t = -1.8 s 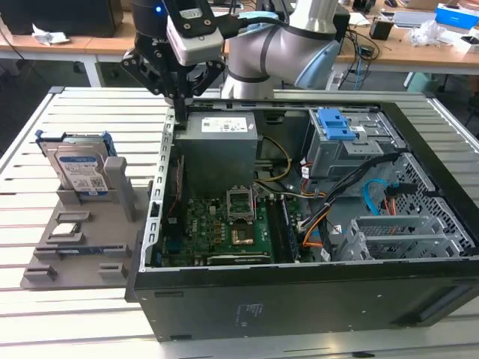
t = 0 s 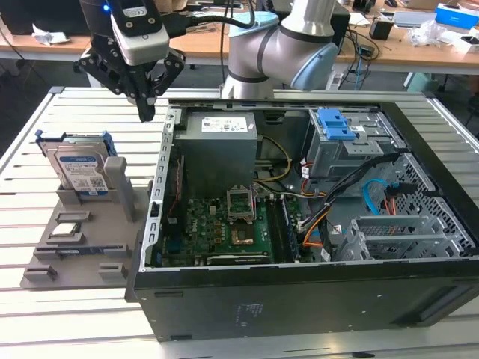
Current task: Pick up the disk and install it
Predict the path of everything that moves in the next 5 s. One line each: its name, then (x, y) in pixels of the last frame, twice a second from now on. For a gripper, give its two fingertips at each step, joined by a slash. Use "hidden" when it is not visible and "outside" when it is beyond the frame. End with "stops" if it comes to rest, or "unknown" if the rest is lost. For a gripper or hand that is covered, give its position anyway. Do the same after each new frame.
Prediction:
gripper: (144, 121)/(150, 120) (133, 121)/(139, 120) (125, 121)/(131, 120) (116, 121)/(122, 120) (107, 121)/(113, 120) (100, 121)/(106, 120) (93, 121)/(99, 120) (86, 121)/(92, 120) (79, 121)/(85, 120) (71, 121)/(77, 120) (64, 121)/(70, 120)

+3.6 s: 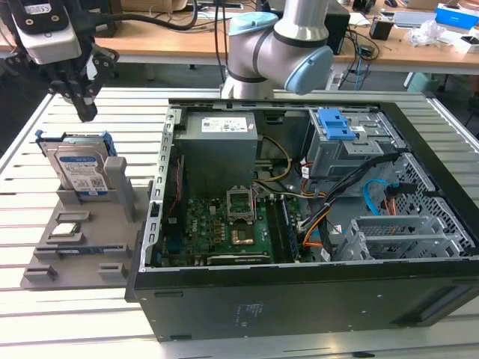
gripper: (85, 121)/(91, 120) (77, 121)/(83, 120) (70, 121)/(76, 120) (62, 121)/(68, 120) (55, 121)/(61, 120) (47, 121)/(53, 120) (40, 121)/(46, 120) (32, 121)/(38, 120) (26, 121)/(32, 120) (22, 121)/(28, 120) (21, 121)/(27, 120)

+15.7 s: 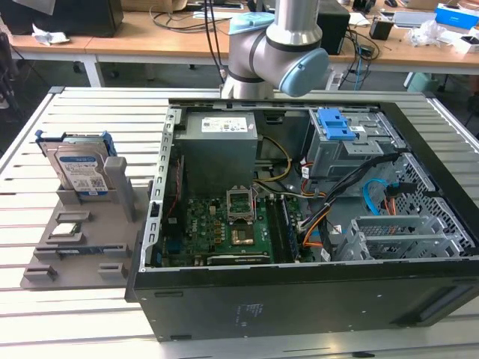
gripper: (20, 121)/(22, 118) (20, 121)/(22, 118) (20, 121)/(22, 118) (20, 121)/(22, 118) (20, 121)/(22, 118) (20, 121)/(22, 118) (20, 121)/(23, 118) (20, 121)/(23, 118) (17, 122)/(25, 116) (13, 124)/(27, 114) (10, 126)/(29, 113)

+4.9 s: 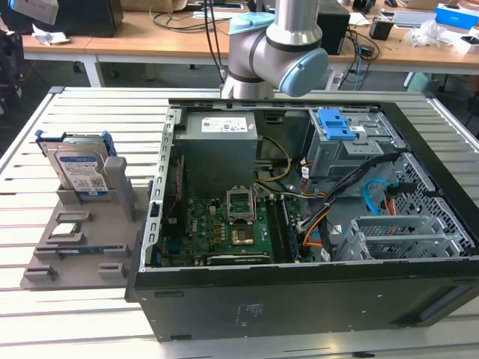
gripper: (10, 126)/(28, 113) (8, 127)/(31, 111) (12, 126)/(36, 108) (23, 122)/(43, 104) (27, 122)/(46, 104) (29, 123)/(46, 105) (31, 125)/(47, 108) (33, 129)/(48, 111) (34, 132)/(49, 114) (35, 134)/(50, 116) (37, 136)/(51, 118)

